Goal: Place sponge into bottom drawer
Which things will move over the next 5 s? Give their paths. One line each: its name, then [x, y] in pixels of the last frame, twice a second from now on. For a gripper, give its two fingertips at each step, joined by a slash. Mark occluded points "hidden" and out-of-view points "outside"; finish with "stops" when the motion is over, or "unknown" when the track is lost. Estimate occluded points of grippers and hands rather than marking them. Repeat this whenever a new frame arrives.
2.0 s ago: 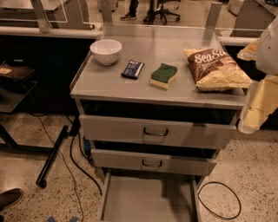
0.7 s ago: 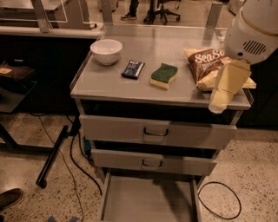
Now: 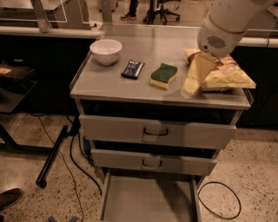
robot gripper: [186, 95]/[202, 47] [176, 89]/[194, 47] [167, 85]/[186, 47] [158, 82]/[177, 47] [153, 79]/[173, 47] [152, 78]/[170, 48] [152, 80]/[170, 52] [154, 83]/[170, 56] [154, 85]/[170, 59] [154, 87]/[169, 61] [156, 86]/[168, 65]

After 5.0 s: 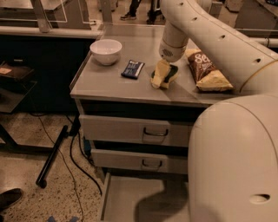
green and yellow sponge: [164, 76] [164, 75] [165, 74] [166, 75] [167, 76] [168, 80] [168, 86] [170, 88] [172, 101] [174, 113] [175, 131]
robot gripper: [156, 86]/[168, 65] [156, 85]/[167, 69] [157, 82]/[165, 72] [158, 83]/[166, 72] [158, 85]/[167, 74] [158, 89]/[167, 78] [158, 95]/[167, 85] [160, 97]/[170, 87] [161, 109]/[171, 100] [161, 121]/[173, 112] [162, 139]/[174, 131]

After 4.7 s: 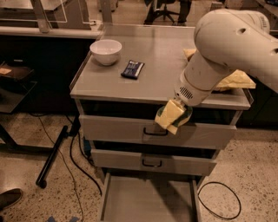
green and yellow sponge: [174, 117] [175, 139] [175, 160] [176, 178] [176, 186] [177, 193] [177, 196] [176, 199] [174, 200] [172, 201] [167, 204]
robot gripper: [162, 125]/[173, 116] [162, 145]/[174, 138] [163, 166]/[175, 160] [163, 182]/[175, 179] [163, 188]/[175, 188] [164, 194]/[175, 196] [165, 196]/[176, 200] [164, 198]/[175, 204] [164, 196]/[173, 204] [162, 193]/[171, 204] [158, 196]/[166, 207]

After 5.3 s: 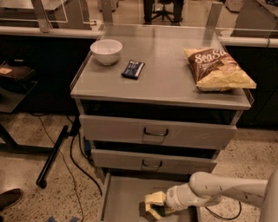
green and yellow sponge: [156, 208] [155, 207] [155, 206] [158, 205] [156, 205] [152, 206] [148, 206] stops
robot gripper: [146, 200]/[156, 211] [146, 199]/[156, 211] [148, 196]/[156, 210] [152, 195]/[160, 209] [150, 195]/[158, 209] [146, 196]/[154, 210] [142, 197]/[151, 210] stops

